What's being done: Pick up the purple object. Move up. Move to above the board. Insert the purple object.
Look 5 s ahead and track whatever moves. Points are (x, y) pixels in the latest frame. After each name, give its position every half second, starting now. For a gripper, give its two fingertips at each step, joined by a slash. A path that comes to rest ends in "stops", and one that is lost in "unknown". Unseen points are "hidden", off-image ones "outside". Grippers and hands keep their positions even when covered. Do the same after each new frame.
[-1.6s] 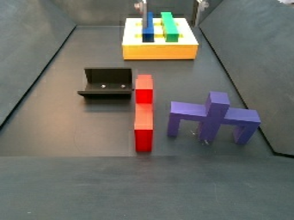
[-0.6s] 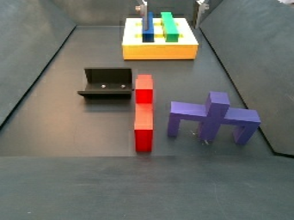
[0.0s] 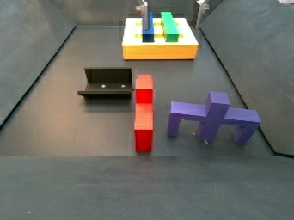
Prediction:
purple three-legged block: (214, 118) (214, 118) (214, 118) (214, 118) (214, 118) (214, 118) (214, 118) (214, 118) (214, 118) (214, 118) (221, 117)
gripper: (147, 27)/(192, 26) (147, 27)/(192, 26) (147, 27)/(192, 26) (149, 34)/(198, 33) (170, 53)/(222, 53) (189, 70)/(242, 73) (192, 85)/(244, 88) (195, 94)/(244, 97) (199, 105)/(248, 108) (199, 106)/(247, 109) (212, 106)/(234, 106)

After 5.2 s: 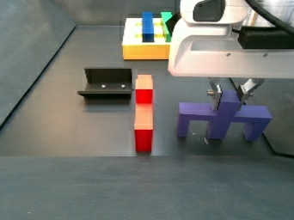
purple three-legged block: (224, 116) (225, 116) (223, 114) (223, 101) (243, 44) (234, 6) (204, 2) hidden hidden hidden hidden
gripper: (213, 105)/(234, 106) (214, 106)/(236, 107) (212, 102)/(234, 103) (214, 86)/(236, 87) (237, 25)/(268, 25) outside outside outside outside outside outside

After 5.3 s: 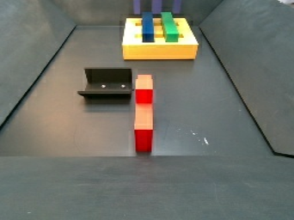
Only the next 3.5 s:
purple three-legged block: (157, 2) (158, 5) (158, 8) (157, 9) (158, 12) (157, 14) (157, 16) (157, 16)
gripper: outside outside outside outside outside (151, 2)/(161, 2) (150, 7)/(160, 6) (150, 8)/(161, 7)

